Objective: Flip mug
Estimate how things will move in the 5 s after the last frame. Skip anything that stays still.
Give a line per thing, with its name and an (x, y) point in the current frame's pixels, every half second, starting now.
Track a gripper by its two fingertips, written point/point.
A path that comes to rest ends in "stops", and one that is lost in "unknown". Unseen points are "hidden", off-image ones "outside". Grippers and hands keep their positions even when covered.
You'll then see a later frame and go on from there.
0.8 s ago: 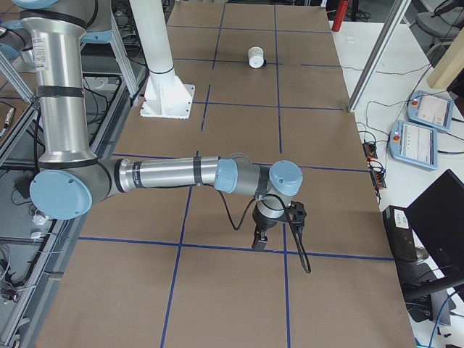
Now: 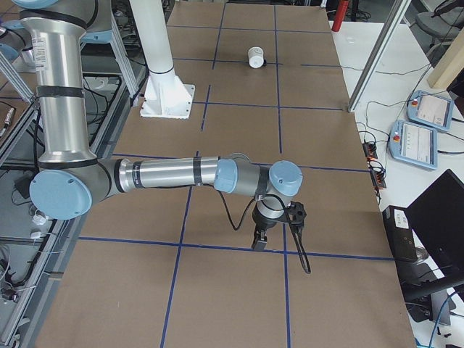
white mug: (256, 57) (256, 57) (256, 57) (256, 57) (256, 57) (257, 57) (257, 57) (259, 60) (263, 65) (264, 71) (258, 84)
right gripper: outside outside outside (259, 30)/(259, 28) (252, 41)/(252, 38) (254, 47)/(254, 44) (257, 53)/(257, 51) (261, 59)/(260, 56) (267, 65)/(265, 62) (270, 73)/(268, 70) (264, 88)/(262, 84)

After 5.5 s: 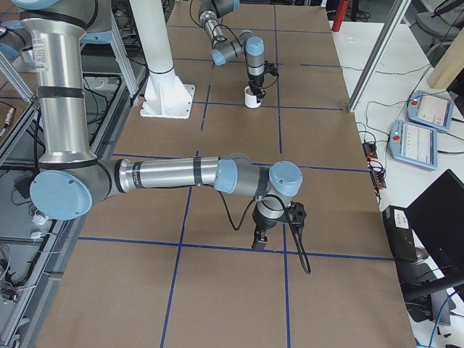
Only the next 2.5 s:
right gripper: (259, 102)/(256, 97) (265, 72)/(263, 69) (271, 43)/(270, 41) (275, 24)/(275, 22) outside outside

